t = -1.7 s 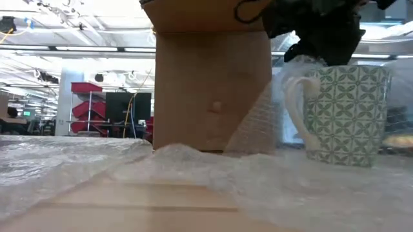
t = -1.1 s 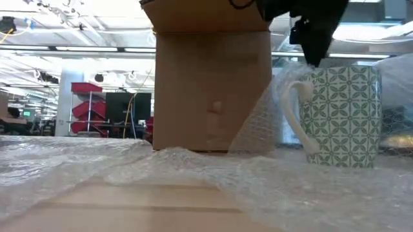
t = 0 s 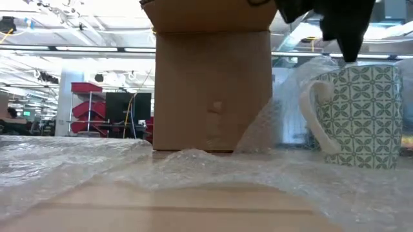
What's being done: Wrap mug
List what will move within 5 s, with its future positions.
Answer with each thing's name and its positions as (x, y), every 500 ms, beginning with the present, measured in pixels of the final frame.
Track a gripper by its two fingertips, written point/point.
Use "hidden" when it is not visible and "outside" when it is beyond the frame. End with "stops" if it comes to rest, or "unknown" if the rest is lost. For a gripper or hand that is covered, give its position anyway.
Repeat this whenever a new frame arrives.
green patterned mug: (355, 117) (352, 117) (346, 116) (336, 117) (330, 117) (330, 117) (329, 117) (329, 118) (330, 118) (333, 118) (338, 118)
clear bubble wrap sheet: (308, 159) (304, 156) (303, 157) (298, 158) (294, 158) (294, 158) (292, 159) (297, 125) (311, 103) (321, 101) (326, 108)
right gripper: (348, 62)/(353, 62) (350, 100)/(355, 100) (350, 122)/(354, 122) (333, 91)/(338, 91) (336, 53)/(340, 53) outside outside (335, 141)/(348, 157) (331, 71)/(339, 76) (326, 54)/(332, 55) (353, 92)/(359, 93)

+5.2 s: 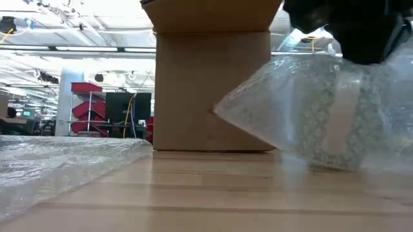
green patterned mug: (341, 119) (330, 119) (324, 119) (320, 119) (322, 119) (322, 119) (324, 118) (331, 118) stops
clear bubble wrap sheet: (328, 111) (324, 109) (324, 108) (319, 100) (313, 102) (312, 153) (312, 153) (310, 153) (309, 151) (307, 152) (306, 153)
right gripper: (363, 107)/(370, 108) (330, 100)/(337, 101) (314, 120)/(322, 121) (307, 78)/(319, 77) (307, 31)/(332, 21) outside outside outside outside outside outside

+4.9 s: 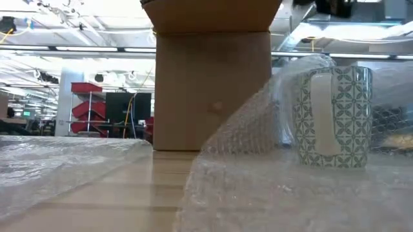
green patterned mug: (333, 117) (333, 117) (339, 117) (345, 117) (345, 117) (318, 116) (324, 116) stops
clear bubble wrap sheet: (306, 153) (306, 153) (310, 152) (283, 93) (271, 97) (271, 103) (277, 108) stops
right gripper: outside outside outside outside (334, 22)/(341, 24) (307, 45)/(314, 46) (325, 95)/(332, 97) (327, 98)/(334, 99) (321, 95)/(329, 96) (318, 101)/(325, 102) (318, 82)/(326, 82)

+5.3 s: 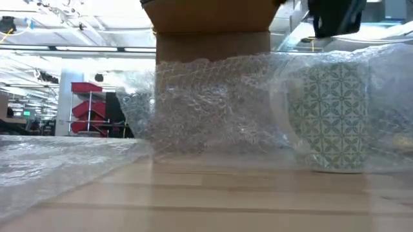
green patterned mug: (324, 116) (319, 116) (317, 117) (317, 117) (312, 116) (317, 117) (313, 115) (320, 114) (332, 114) (343, 113) (355, 111)
clear bubble wrap sheet: (276, 110) (277, 110) (277, 111) (277, 111) (281, 111) (279, 110) (286, 110) (290, 109) (293, 109) (293, 107) (288, 105)
right gripper: (318, 38)/(326, 37) (304, 63)/(310, 63) outside (290, 79)/(297, 79) (299, 106)/(306, 106) (311, 56)/(318, 57) (307, 91)/(315, 91) (319, 106)/(327, 106) (335, 110)/(344, 110) (350, 111)/(358, 111) (360, 108)/(370, 108)
left gripper: outside outside outside outside outside outside outside outside outside (176, 88)/(183, 81) (172, 74)/(179, 68)

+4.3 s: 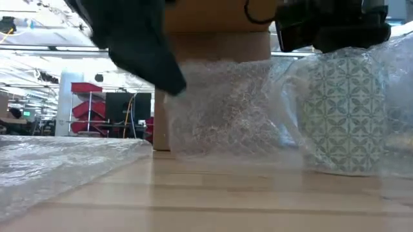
green patterned mug: (339, 114) (350, 112) (361, 110) (370, 108) (370, 108) (363, 110) stops
clear bubble wrap sheet: (294, 108) (290, 106) (286, 104) (286, 101) (301, 99) (311, 98) (316, 98) (319, 96) (320, 95) (291, 99) (283, 101)
right gripper: (345, 112)/(354, 112) (356, 109)/(365, 109) (367, 107)/(377, 107) (376, 104)/(386, 104) (376, 104)/(386, 104) (358, 93)/(368, 93) (341, 96)/(352, 96) (328, 53)/(337, 54) outside (228, 17)/(236, 40) (219, 21)/(230, 53)
left gripper: (177, 94)/(185, 86) (174, 80)/(181, 73) (170, 65)/(177, 60) (171, 53)/(177, 49) (186, 53)/(191, 48) (200, 24)/(206, 20) (210, 8)/(215, 5) outside outside outside outside

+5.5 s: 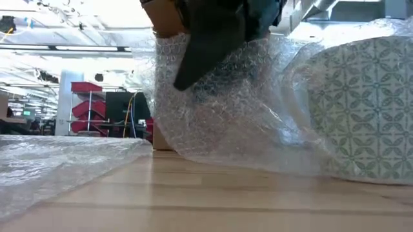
green patterned mug: (363, 110) (363, 110) (365, 110) (374, 110) (381, 110) (387, 111) (385, 112) stops
clear bubble wrap sheet: (283, 102) (306, 94) (330, 97) (333, 97) (334, 97) (351, 101) (348, 108) (349, 110) (351, 110) (351, 110) (351, 103)
right gripper: (177, 88)/(197, 100) (220, 23)/(225, 28) (295, 27)/(301, 30) (345, 26)/(352, 28) (376, 9)/(383, 10) (391, 31)/(400, 32) (390, 85)/(400, 85) (388, 86)/(398, 87) (386, 76)/(396, 77) (384, 81)/(393, 83) (371, 39)/(381, 40)

